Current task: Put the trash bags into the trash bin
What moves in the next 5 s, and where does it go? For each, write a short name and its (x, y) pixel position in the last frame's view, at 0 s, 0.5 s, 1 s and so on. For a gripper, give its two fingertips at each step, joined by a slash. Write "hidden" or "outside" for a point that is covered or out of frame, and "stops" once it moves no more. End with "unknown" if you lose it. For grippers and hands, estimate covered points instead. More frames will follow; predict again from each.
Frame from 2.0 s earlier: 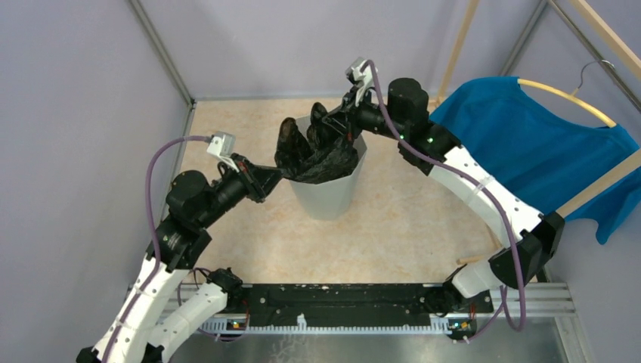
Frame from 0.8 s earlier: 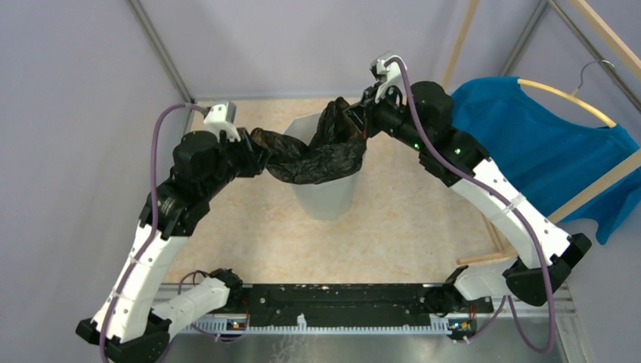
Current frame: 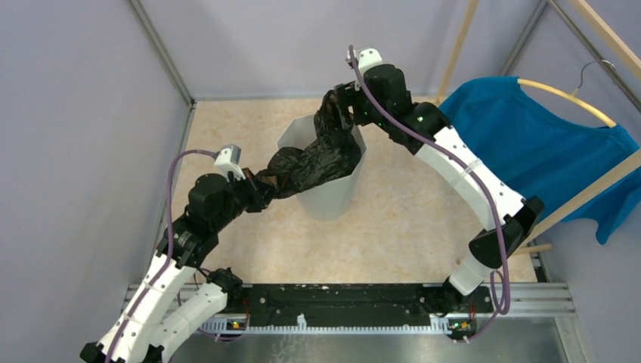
robot's left gripper: (278, 187)/(278, 187) (283, 186)/(283, 186) (286, 187)/(286, 187) (286, 186)/(286, 186) (287, 187)/(287, 187) (288, 187)/(288, 187) (288, 187)/(289, 187) (286, 186)/(290, 186) (282, 180)/(288, 180) (285, 189)/(287, 189) (289, 196)/(289, 196)
robot's right gripper: (341, 111)/(366, 101) (353, 124)/(385, 115) (314, 154)/(343, 140) (343, 166)/(350, 161) (363, 189)/(371, 185) (348, 154)/(381, 146) (342, 162)/(361, 157) (355, 181)/(363, 179) (358, 185)/(359, 185) (367, 191)/(368, 191) (367, 184)/(381, 180)

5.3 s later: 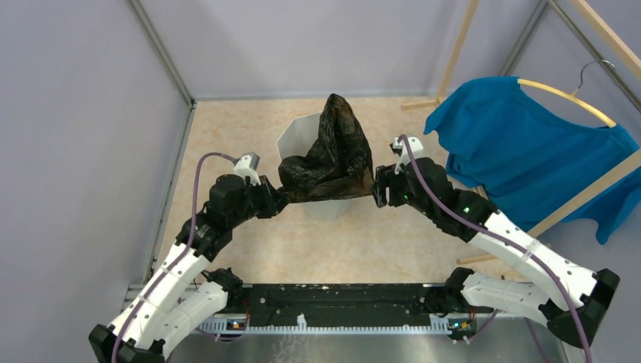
black trash bag: (330, 159) (329, 160) (329, 160) (329, 160) (330, 158) (329, 158) (327, 162) (322, 162) (318, 162) stops
robot's left gripper: (287, 199)/(290, 199) (249, 176)/(276, 182) (324, 159)/(347, 177) (327, 156)/(349, 169) (331, 159)/(335, 161) (293, 142)/(293, 142) (271, 140)/(272, 141) (253, 143)/(255, 144) (253, 143)/(256, 143) (258, 137)/(263, 136) (266, 128)/(266, 128)
robot's right gripper: (372, 187)/(391, 181) (369, 159)/(394, 149) (360, 152)/(386, 142) (359, 149)/(386, 139) (358, 145)/(379, 137) (369, 142)/(375, 140) (370, 142)/(381, 138) (378, 137)/(381, 137) (367, 134)/(370, 133) (363, 139)/(366, 139) (363, 145)/(368, 145)

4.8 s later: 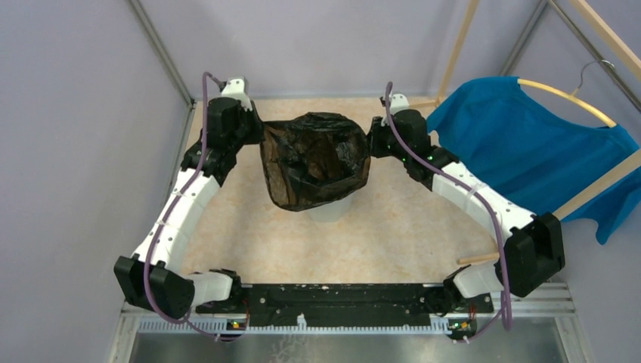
robot's left gripper: (260, 125)/(263, 125) (269, 136)/(269, 136) (274, 132)/(274, 132) (271, 153)/(271, 153) (259, 151)/(263, 150) (230, 176)/(256, 168) (263, 192)/(278, 186) (279, 200)/(282, 199) (283, 204)/(283, 204) (238, 190)/(260, 180) (255, 166)/(273, 160)
robot's right gripper: (364, 141)/(367, 140) (361, 134)/(366, 133) (360, 155)/(364, 154) (358, 144)/(361, 143) (358, 164)/(365, 164) (375, 156)/(398, 154) (362, 198)/(376, 189) (354, 192)/(366, 185) (355, 184)/(360, 181) (360, 189)/(361, 188) (361, 189)/(363, 189)

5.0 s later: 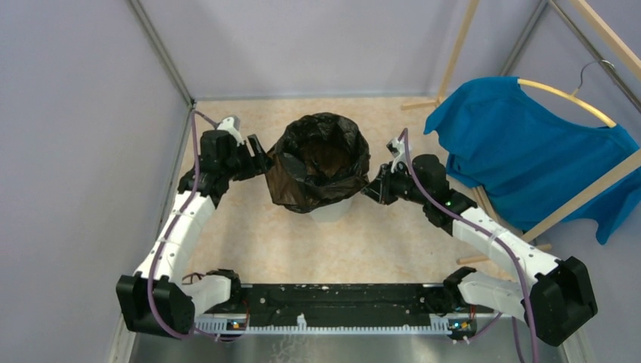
robot's left gripper: (253, 167)/(272, 162) (273, 164)/(273, 164) (283, 187)/(283, 187) (265, 185)/(277, 181) (244, 152)/(269, 151) (331, 147)/(348, 154) (322, 172)/(339, 179) (318, 184)/(336, 192) (317, 165)/(343, 175) (302, 147)/(330, 159) (235, 148)/(264, 162)
robot's right gripper: (361, 189)/(363, 189) (362, 190)/(363, 190) (360, 191)/(360, 191) (364, 196)/(369, 194) (369, 182)/(382, 177) (376, 183)/(392, 177) (375, 185)/(391, 179) (375, 187)/(390, 181) (372, 189)/(388, 184) (365, 200)/(385, 193) (352, 208)/(370, 202)

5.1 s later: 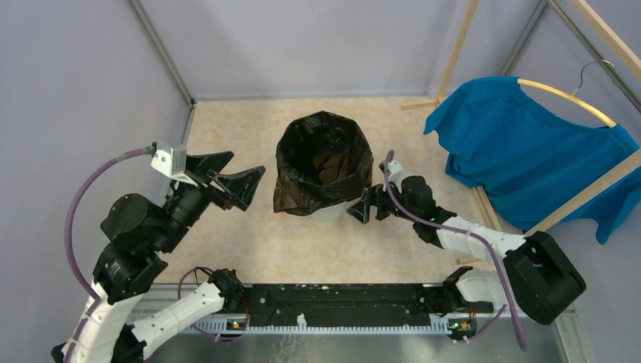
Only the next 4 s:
black trash bag: (322, 164) (314, 159) (282, 141) (235, 125) (205, 111) stops
white trash bin: (324, 167) (316, 162) (285, 147) (239, 133) (209, 122) stops
robot's left gripper: (234, 152)/(263, 165) (218, 166)/(247, 178) (188, 170)/(218, 183) (180, 172)/(210, 184) (183, 174)/(212, 185) (203, 171)/(232, 181) (232, 164)/(262, 169) (242, 154)/(272, 156) (238, 152)/(268, 153)
robot's right gripper: (347, 209)/(366, 200) (330, 201)/(348, 188) (299, 186)/(316, 170) (258, 175)/(274, 158) (229, 166)/(249, 154) (271, 183)/(294, 169) (384, 155)/(416, 141) (455, 150)/(489, 132) (455, 157)/(489, 139)

